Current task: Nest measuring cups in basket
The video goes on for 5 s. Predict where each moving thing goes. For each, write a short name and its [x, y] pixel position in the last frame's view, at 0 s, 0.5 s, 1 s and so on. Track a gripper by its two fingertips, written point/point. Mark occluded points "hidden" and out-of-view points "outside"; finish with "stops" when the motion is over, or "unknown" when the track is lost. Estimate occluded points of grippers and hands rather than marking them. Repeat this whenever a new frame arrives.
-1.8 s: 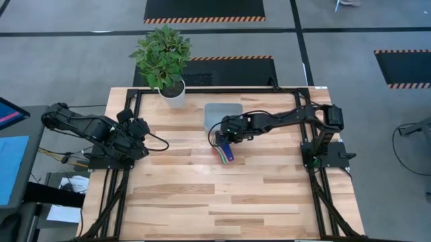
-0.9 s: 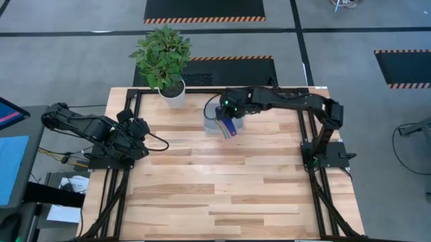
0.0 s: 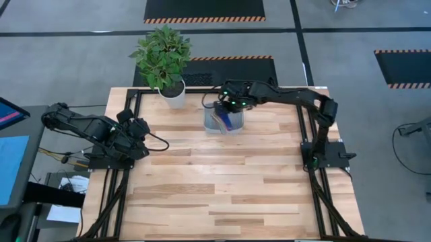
robot's left gripper: [147, 132]/[147, 132] [147, 132]/[147, 132] [147, 132]/[147, 132] [147, 132]/[147, 132] [147, 133]/[147, 133] [147, 133]/[147, 133] [147, 133]/[147, 133] [147, 133]/[147, 133] [147, 132]/[147, 132] [147, 134]/[147, 134] [146, 141]/[146, 141]
robot's right gripper: [224, 111]/[228, 111] [222, 114]/[226, 114] [220, 113]/[226, 113] [218, 110]/[225, 109] [230, 108]/[234, 107] [235, 112]/[235, 112] [233, 112]/[234, 112] [230, 122]/[231, 122] [225, 128]/[225, 128] [227, 138]/[227, 137] [247, 139]/[248, 136]

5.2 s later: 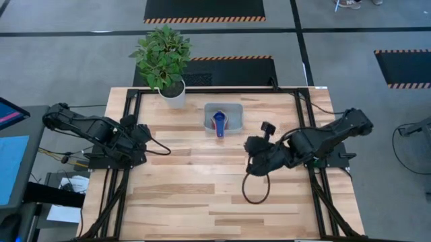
robot's left gripper: [147, 141]/[147, 141] [147, 141]/[147, 141] [147, 141]/[147, 141] [147, 141]/[147, 141] [147, 141]/[147, 141] [150, 136]/[150, 136] [168, 132]/[168, 132] [167, 141]/[167, 141] [168, 141]/[168, 141] stops
robot's right gripper: [245, 144]/[246, 141] [257, 148]/[257, 145] [265, 151]/[265, 149] [270, 148]/[270, 145] stops

